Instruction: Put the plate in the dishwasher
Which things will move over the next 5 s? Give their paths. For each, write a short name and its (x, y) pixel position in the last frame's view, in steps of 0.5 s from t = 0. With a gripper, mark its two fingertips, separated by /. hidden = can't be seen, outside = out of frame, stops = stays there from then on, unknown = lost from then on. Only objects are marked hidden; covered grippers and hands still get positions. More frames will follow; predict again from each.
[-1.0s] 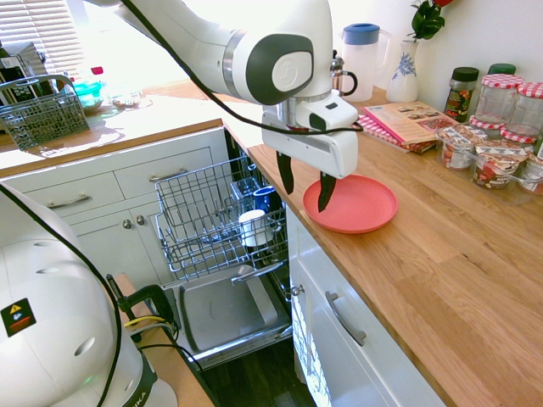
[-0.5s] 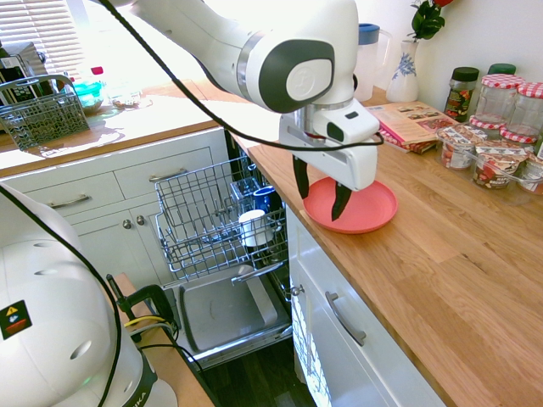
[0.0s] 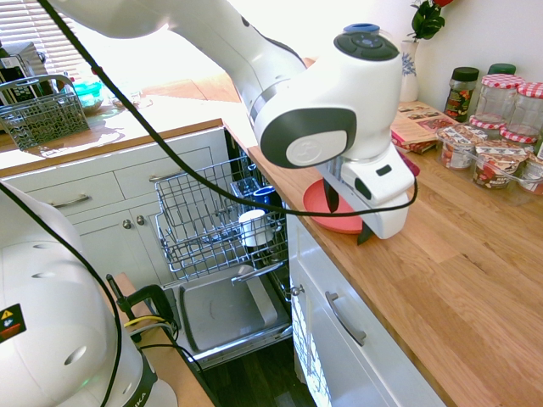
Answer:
red plastic plate: (350, 204) (349, 203) (345, 199) (342, 196) (337, 186) (324, 141) (245, 87) (193, 145) (186, 180) (182, 198) (177, 212)
robot gripper: (333, 212)/(359, 244) (344, 208)/(365, 239) (351, 208)/(366, 230) (356, 214)/(362, 225) (359, 200)/(362, 208) (354, 138)/(357, 145) (267, 64)/(272, 67) (202, 117)/(206, 119) (181, 152)/(187, 151) (176, 172)/(183, 171) (167, 187)/(176, 185)

